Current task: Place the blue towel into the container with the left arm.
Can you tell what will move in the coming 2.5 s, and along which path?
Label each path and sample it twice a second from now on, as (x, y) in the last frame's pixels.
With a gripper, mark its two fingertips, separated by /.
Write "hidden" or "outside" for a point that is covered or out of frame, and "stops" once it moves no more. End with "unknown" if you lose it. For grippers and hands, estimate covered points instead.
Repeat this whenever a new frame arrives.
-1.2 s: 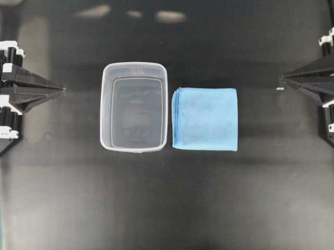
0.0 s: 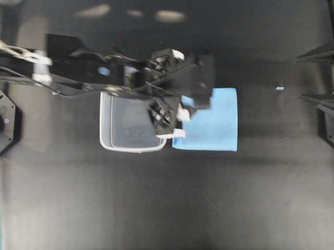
blue towel: (205, 119) (205, 119) (205, 121) (190, 118) (170, 114) (150, 109)
left gripper: (192, 72)/(191, 113) (203, 92)/(203, 132) (204, 110)/(204, 124) (186, 110)/(186, 116) (163, 104)/(163, 110) (139, 99)/(139, 104)
right gripper: (294, 61)/(300, 96) (308, 57)/(313, 93) (311, 56)/(316, 92) (311, 55)/(316, 91) (311, 54)/(316, 89) (311, 52)/(316, 88)

